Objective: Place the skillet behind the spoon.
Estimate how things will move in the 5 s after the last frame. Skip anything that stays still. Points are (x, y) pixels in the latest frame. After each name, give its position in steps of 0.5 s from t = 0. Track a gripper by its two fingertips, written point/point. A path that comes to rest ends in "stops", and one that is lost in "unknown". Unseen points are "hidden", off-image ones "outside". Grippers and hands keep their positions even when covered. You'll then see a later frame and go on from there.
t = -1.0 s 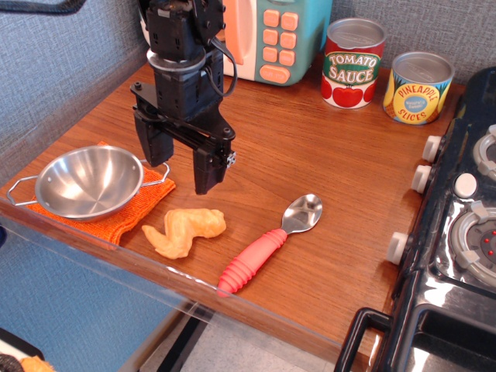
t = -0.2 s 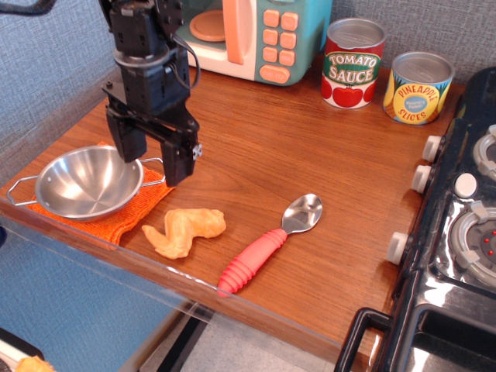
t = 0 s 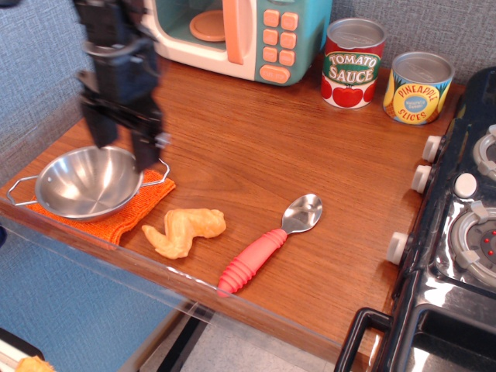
steel skillet with two handles: (89, 183) (89, 183) (89, 183) (93, 184) (97, 184) (181, 161) (295, 136) (315, 137) (321, 135) (319, 136) (316, 136)
black robot gripper: (105, 145)/(144, 170) (71, 149)/(107, 172) (36, 153)/(71, 174) (48, 160)/(69, 173) (59, 167)/(67, 171) (142, 136)/(149, 140) (252, 115)/(260, 119) (268, 119)/(282, 123) (269, 120)/(289, 126) (215, 105)/(253, 117) (162, 89)/(216, 109)

